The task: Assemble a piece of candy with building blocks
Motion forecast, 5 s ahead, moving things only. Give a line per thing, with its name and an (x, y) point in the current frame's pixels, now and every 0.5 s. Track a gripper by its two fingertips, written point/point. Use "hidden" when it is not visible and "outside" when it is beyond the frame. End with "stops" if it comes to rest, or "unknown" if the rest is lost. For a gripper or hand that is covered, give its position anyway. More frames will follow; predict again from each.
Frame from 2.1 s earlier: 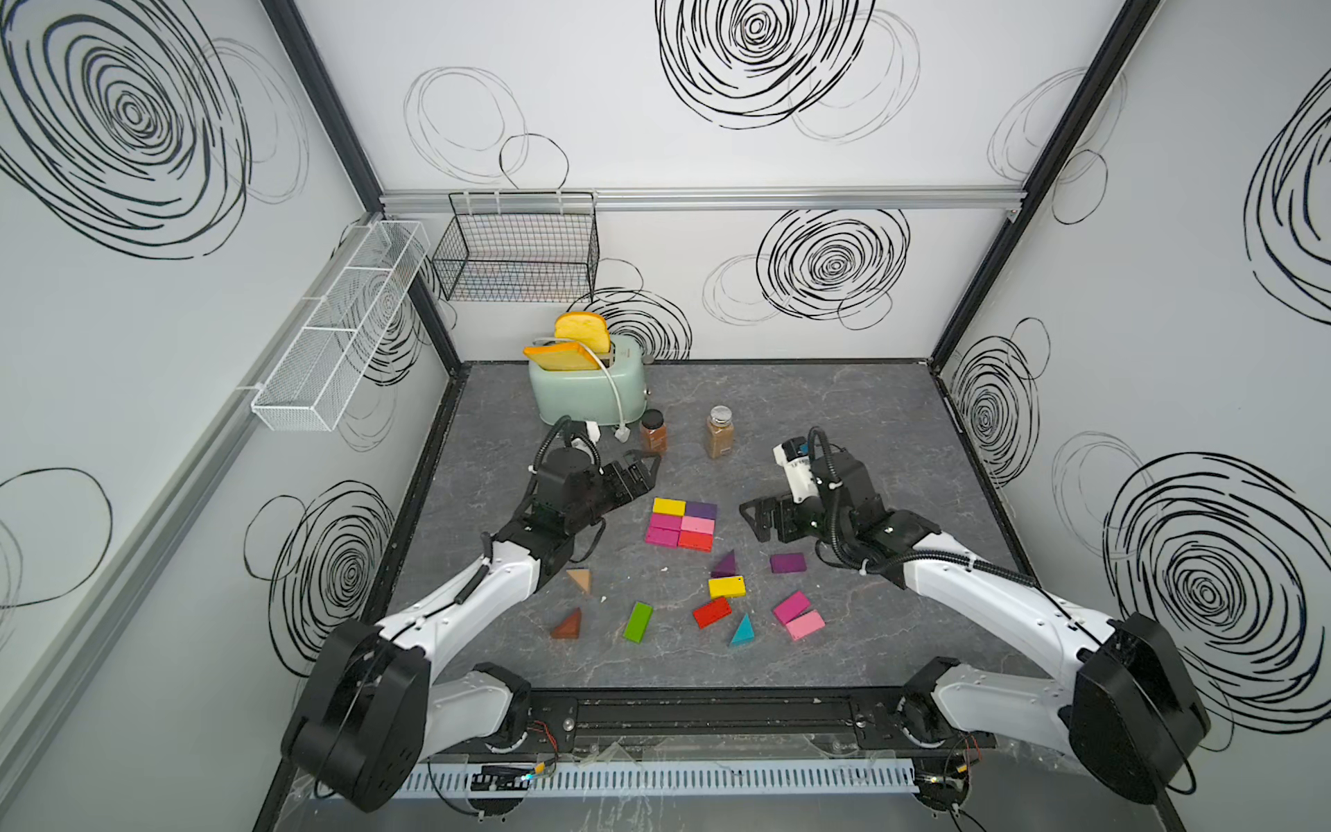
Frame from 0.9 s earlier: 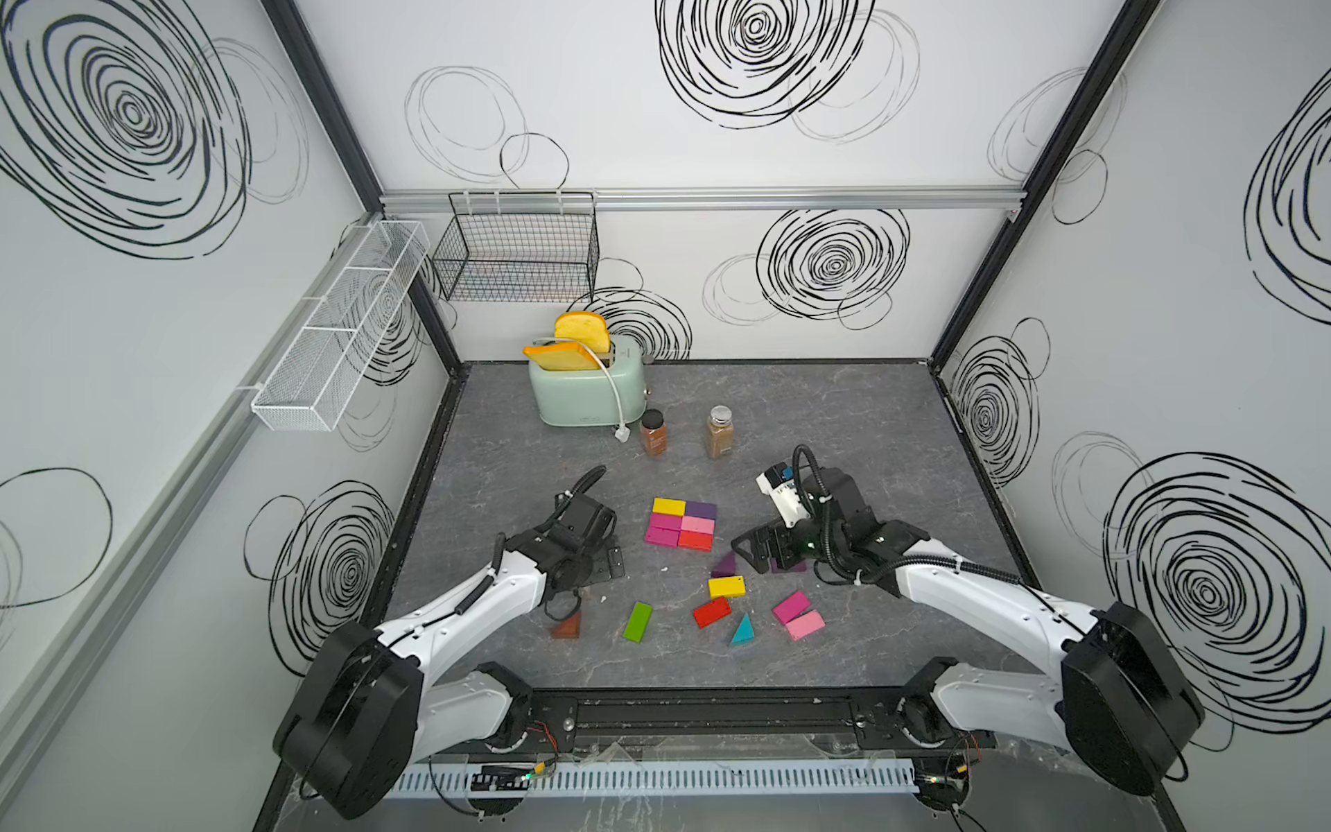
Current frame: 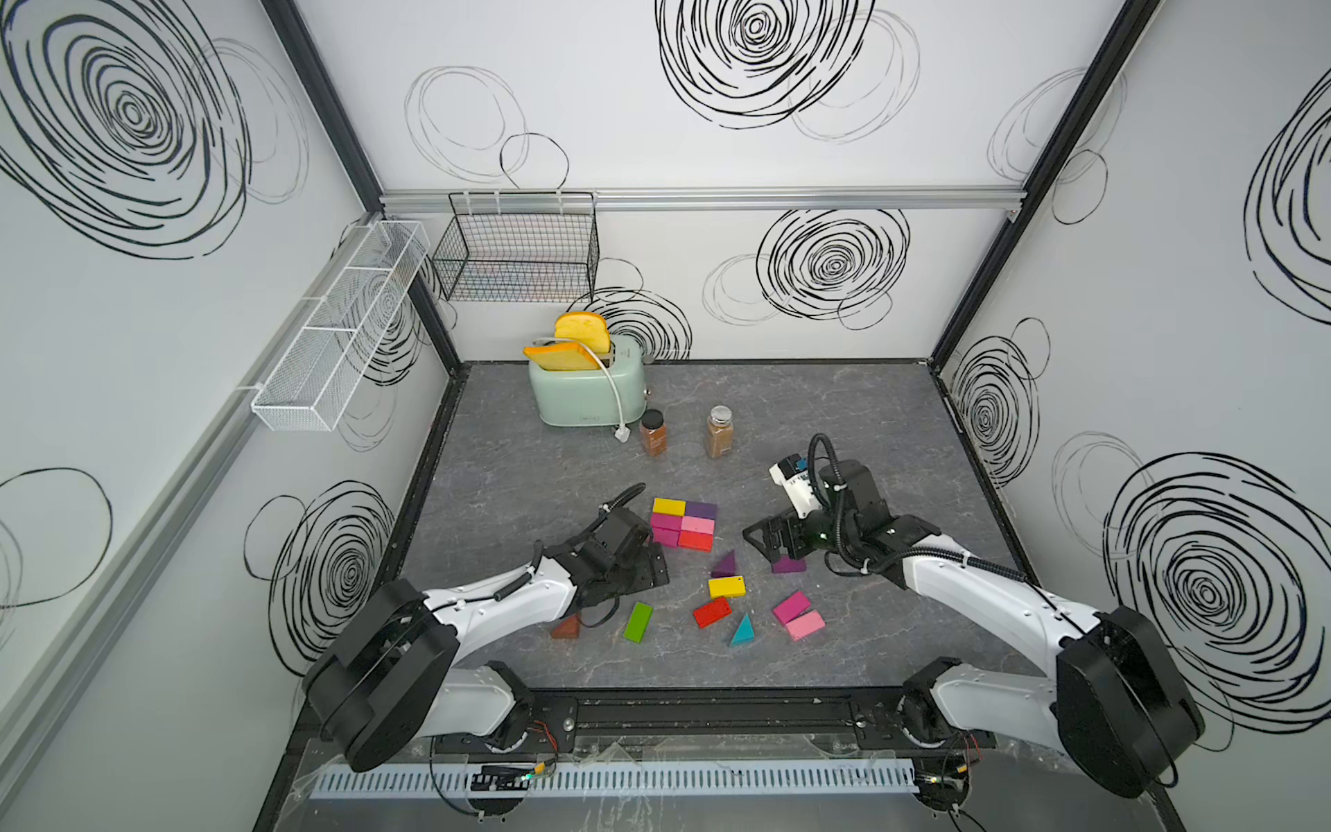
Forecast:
left gripper: (663, 564)/(663, 587) (693, 570)/(691, 591) (711, 566)/(707, 587) (718, 561)/(714, 581) (719, 557)/(715, 578) (715, 555)/(713, 576) (702, 551)/(699, 574) (638, 547)/(628, 570) (605, 600)/(587, 618) (601, 619)/(581, 636) (594, 615)/(576, 631)
right gripper: (742, 532)/(765, 560) (747, 530)/(769, 555) (751, 526)/(774, 553) (752, 525)/(774, 552) (753, 524)/(774, 551) (753, 524)/(774, 551) (753, 524)/(774, 551) (747, 529)/(771, 556) (730, 541)/(757, 568) (722, 551)/(751, 578) (722, 551)/(751, 578)

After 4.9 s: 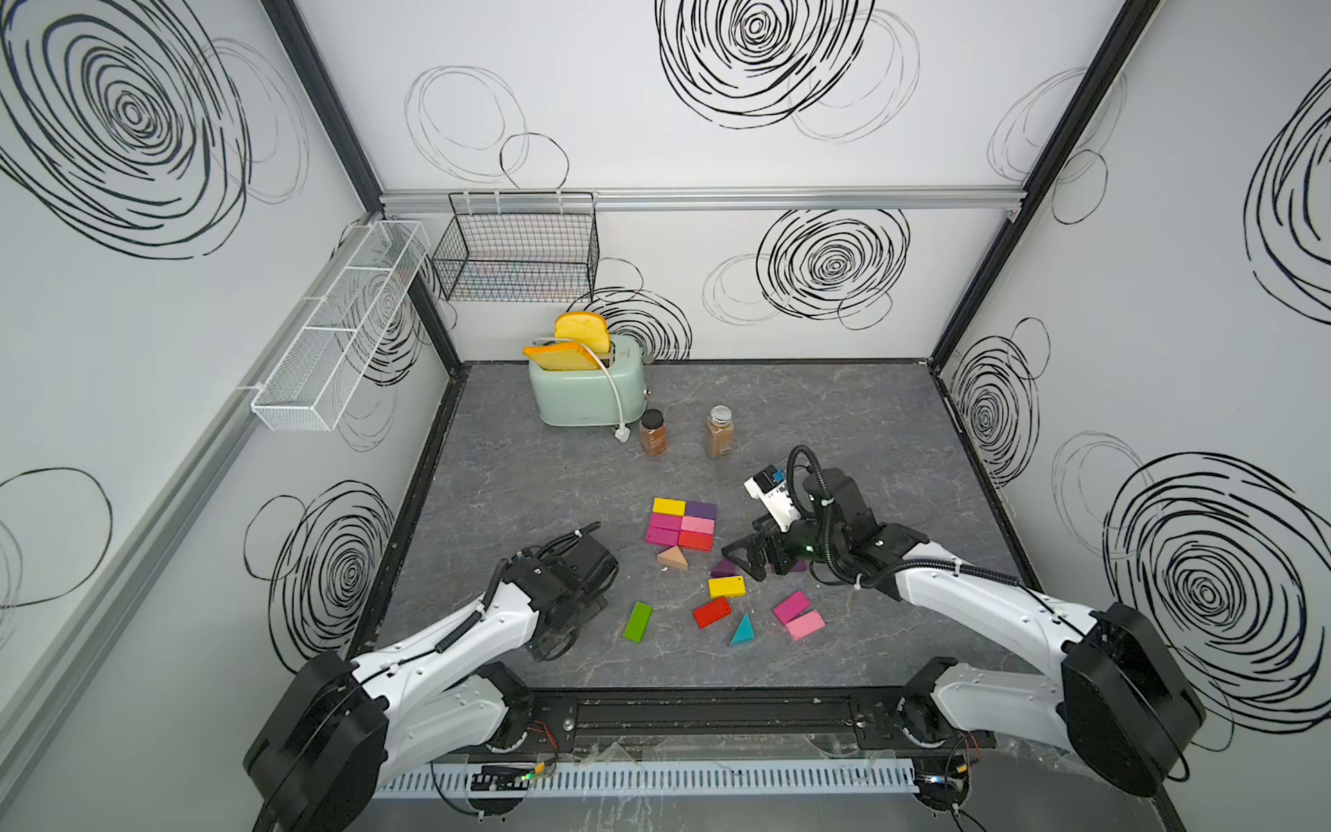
left gripper: (595, 616)/(576, 632) (591, 614)/(576, 628) (593, 609)/(578, 624) (633, 543)/(618, 557) (688, 488)/(669, 493) (713, 482)/(692, 482) (709, 491)/(686, 491) (706, 494)/(683, 494) (705, 495)/(682, 495) (708, 495)/(684, 495) (718, 487)/(697, 497)
right gripper: (722, 551)/(751, 578) (722, 551)/(751, 578) (722, 551)/(751, 578) (739, 535)/(766, 560) (762, 514)/(787, 544) (772, 510)/(796, 541) stops

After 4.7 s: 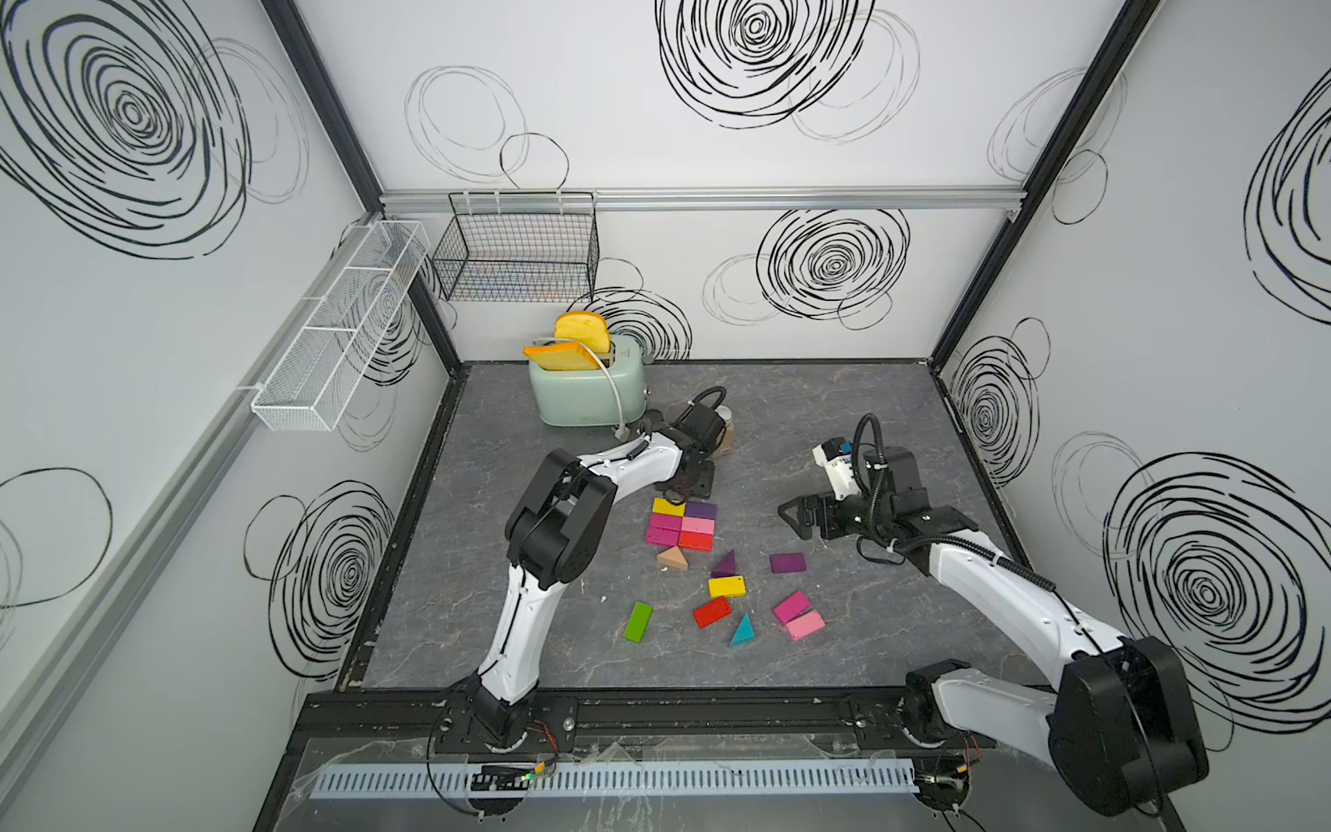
magenta rectangular block: (792, 607) (792, 607) (792, 607) (792, 607) (792, 607) (792, 607) hidden (791, 603) (784, 594) (782, 586) (782, 578)
left gripper: (709, 495)/(684, 495) (718, 480)/(703, 496) (705, 501)/(698, 527) (690, 556)/(682, 584) (697, 574)/(689, 603) (699, 584)/(691, 612) (744, 536)/(735, 565) (808, 518)/(801, 547) stops
right gripper: (778, 510)/(799, 537) (779, 508)/(799, 536) (774, 515)/(793, 543) (762, 540)/(779, 566) (757, 567)/(774, 594) (757, 595)/(774, 624) (760, 633)/(776, 660) (759, 635)/(776, 662) (751, 620)/(769, 647) (749, 612)/(770, 638) (752, 603)/(774, 629)

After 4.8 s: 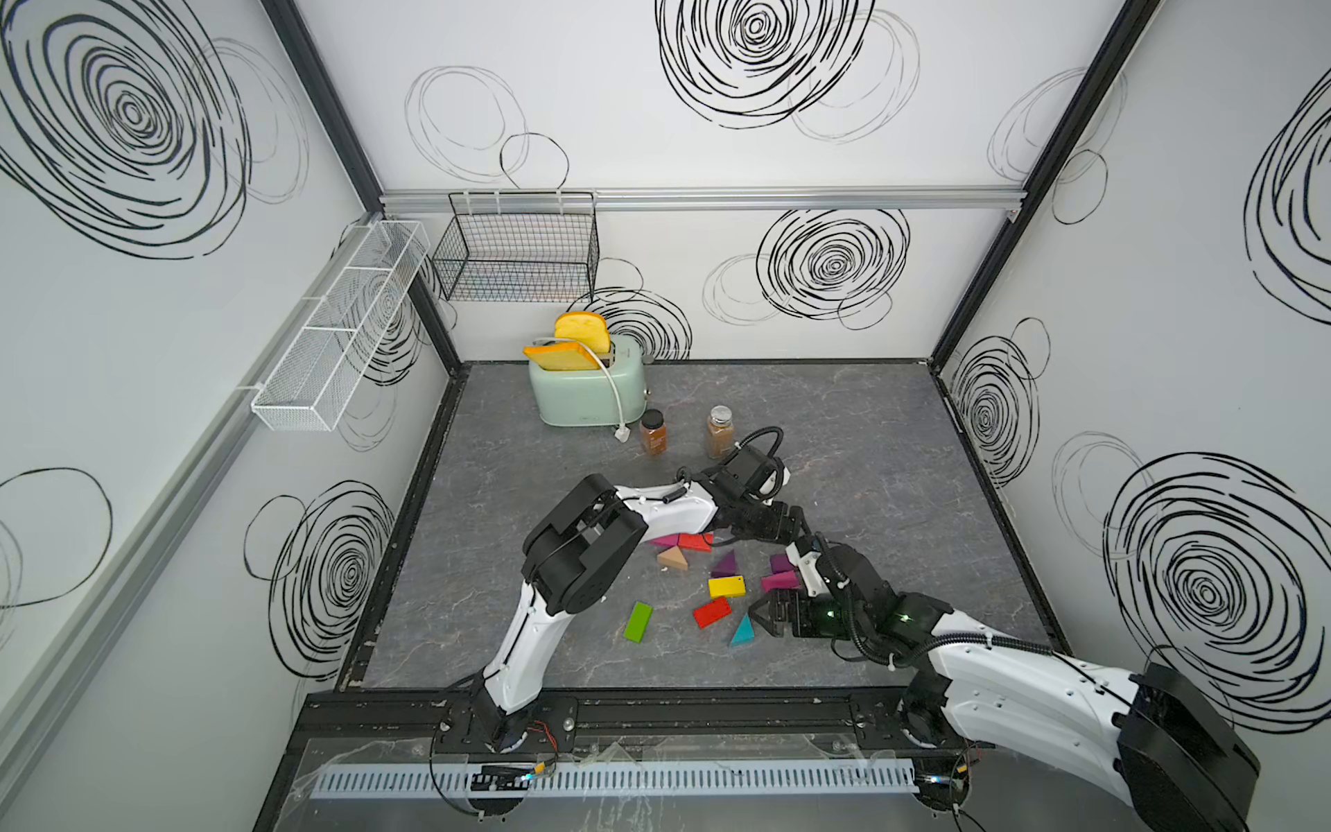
magenta rectangular block: (782, 582) (782, 572) (782, 562) (790, 553) (796, 548) (796, 547) hidden hidden hidden hidden hidden
purple rectangular block: (786, 562) (788, 552) (790, 543) (797, 534) (802, 529) (803, 528) hidden hidden hidden hidden hidden
left gripper: (807, 520)/(801, 547) (811, 515)/(804, 542) (814, 511)/(808, 538) (822, 505)/(816, 530) (829, 493)/(822, 518) (800, 486)/(794, 513) (704, 558)/(695, 585) (672, 566)/(662, 592) (666, 560)/(658, 584) stops
right gripper: (749, 609)/(772, 634) (756, 594)/(777, 620) (764, 579)/(783, 606) (775, 566)/(792, 592) (781, 560)/(798, 585) (784, 565)/(802, 593) (736, 569)/(756, 597) (709, 573)/(730, 595) (705, 567)/(726, 587) stops

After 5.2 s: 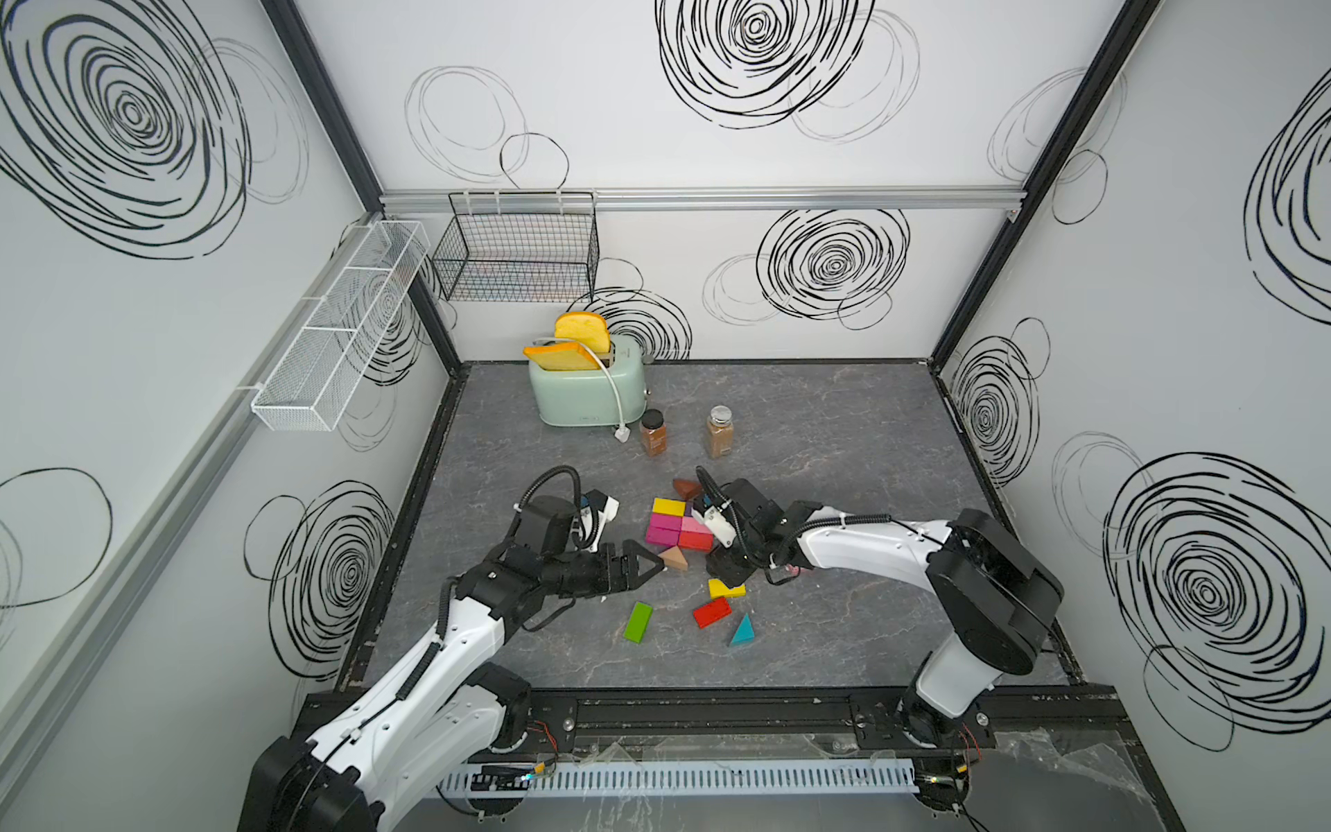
red rectangular block: (711, 612) (711, 612) (711, 612) (711, 612) (711, 612) (711, 612) (711, 612) (715, 603) (724, 582) (738, 562) (747, 549)
left gripper: (663, 557)/(655, 578) (663, 557)/(655, 578) (663, 560)/(655, 579) (663, 562)/(655, 580) (661, 562)/(653, 579) (650, 555)/(643, 571) (639, 547)/(632, 562) stops
right gripper: (707, 568)/(726, 584) (742, 532)/(757, 549) (739, 516)/(754, 536) (737, 500)/(751, 524) (732, 496)/(747, 522) (720, 545)/(741, 565) (708, 593)/(734, 609) (706, 614)/(736, 625) (721, 593)/(752, 603) (740, 573)/(771, 582) (738, 563)/(771, 572)

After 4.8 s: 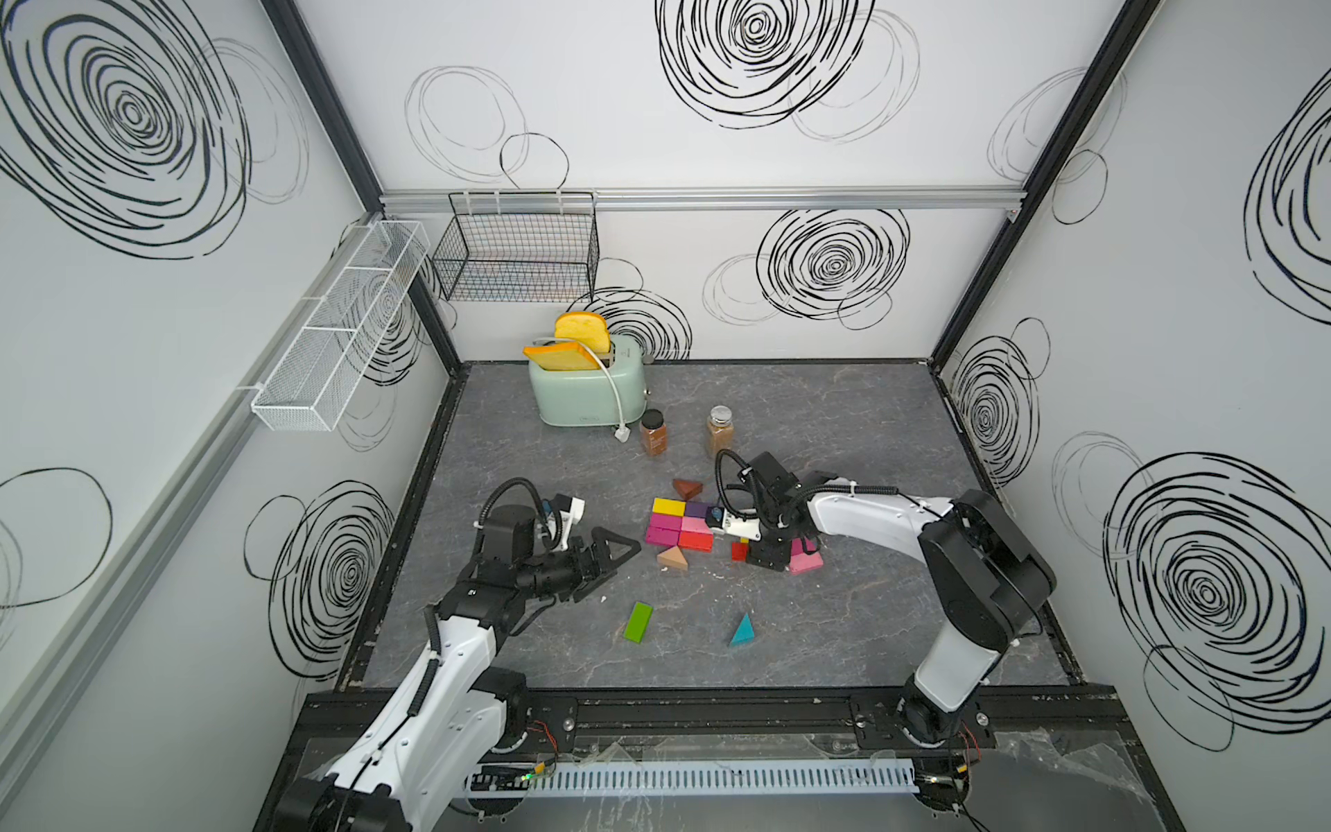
green rectangular block: (636, 622) (636, 622) (636, 622) (636, 622) hidden hidden hidden hidden hidden hidden (765, 574)
left gripper: (638, 543)/(632, 557) (632, 538)/(626, 556) (653, 559)/(646, 584) (660, 600)/(650, 624) (672, 621)/(658, 639) (723, 612)/(705, 626) (779, 594)/(754, 607) (786, 595)/(758, 606) (789, 594)/(760, 605) (792, 577)/(769, 600) (788, 535)/(776, 566)
right gripper: (751, 562)/(782, 570) (720, 565)/(754, 574) (720, 557)/(750, 581) (737, 554)/(764, 587) (759, 536)/(784, 570) (806, 499)/(825, 535) (851, 476)/(867, 513) (851, 477)/(869, 516) (851, 476)/(869, 516) (843, 480)/(863, 515) (836, 483)/(855, 516)

